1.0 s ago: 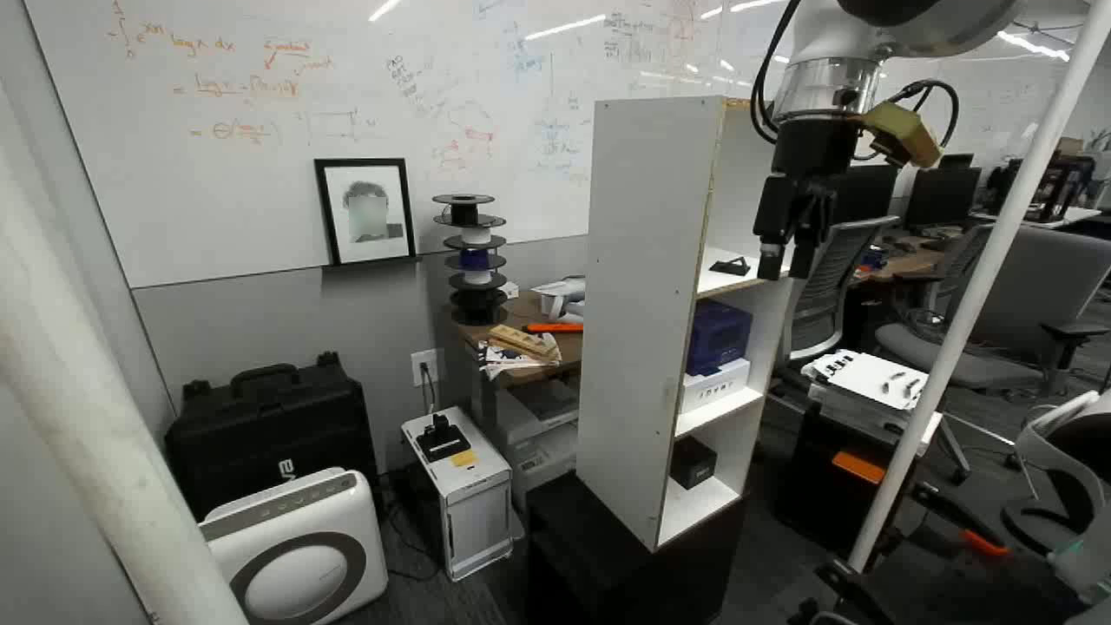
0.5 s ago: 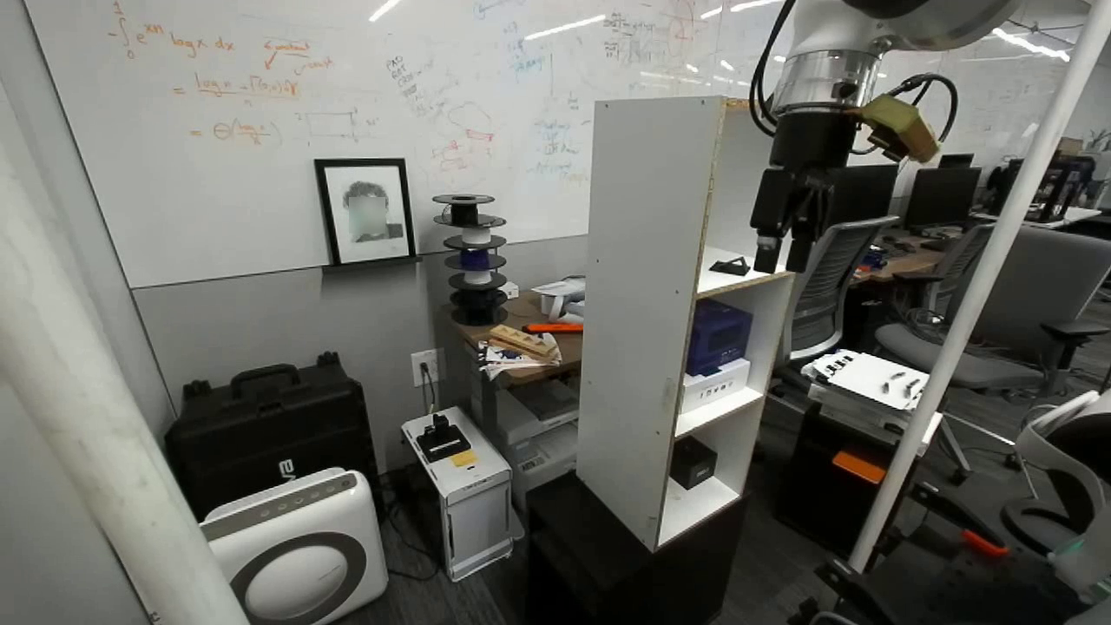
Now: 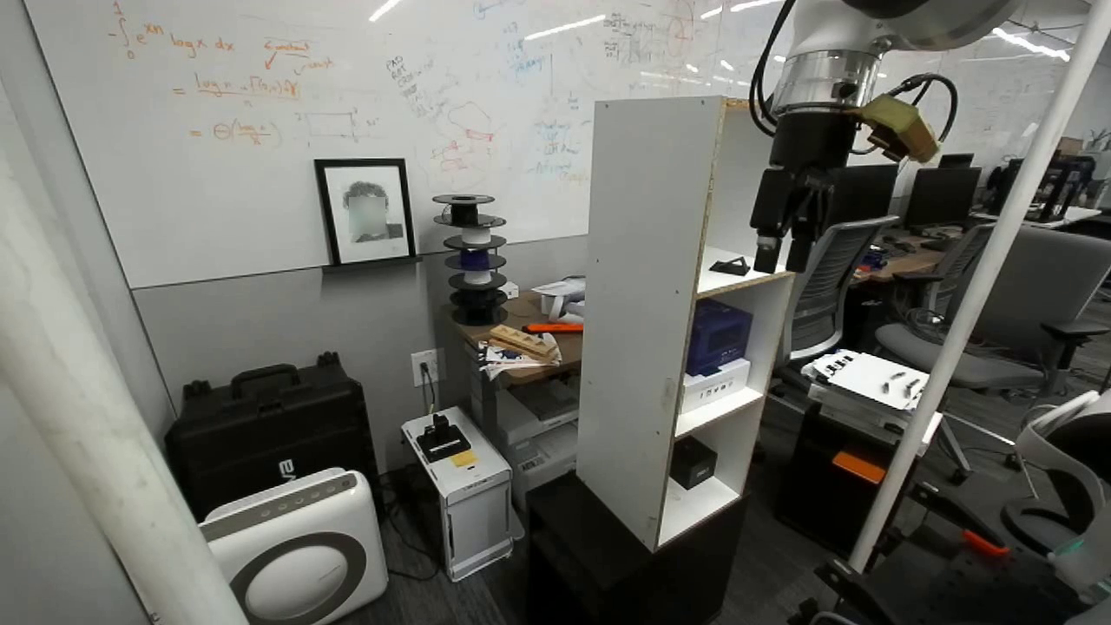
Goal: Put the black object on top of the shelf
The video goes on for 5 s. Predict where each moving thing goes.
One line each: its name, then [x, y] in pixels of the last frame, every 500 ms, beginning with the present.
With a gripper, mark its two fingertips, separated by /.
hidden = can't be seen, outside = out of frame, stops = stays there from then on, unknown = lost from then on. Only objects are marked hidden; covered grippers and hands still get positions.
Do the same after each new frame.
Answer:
small black plastic stand: [731, 266] [731, 266] [731, 266] [731, 266] [731, 266] [731, 266] [731, 266] [730, 266] [732, 265] [749, 254] [785, 225]
gripper: [794, 272]/[765, 274] [798, 271]/[771, 275] [818, 255]/[809, 264] [793, 256]/[782, 274] [785, 264]/[768, 283] [785, 259]/[766, 275] [766, 250]/[744, 263] [738, 256]/[719, 264] [730, 264]/[723, 267] [748, 254]/[740, 256] [782, 234]/[775, 235]

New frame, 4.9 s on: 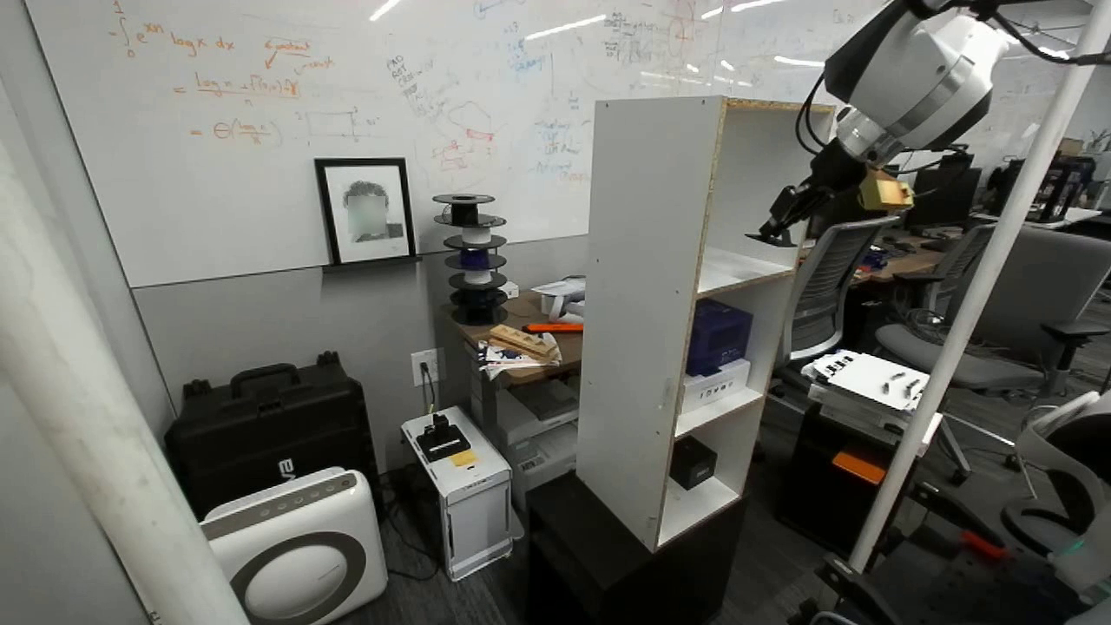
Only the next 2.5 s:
small black plastic stand: [772, 236] [820, 191] [849, 92] [802, 68] [778, 95] [778, 95]
gripper: [772, 236]/[764, 237] [821, 195]/[812, 196] [847, 92]/[835, 91] [803, 67]/[791, 65] [782, 82]/[758, 78] [806, 61]/[768, 51]

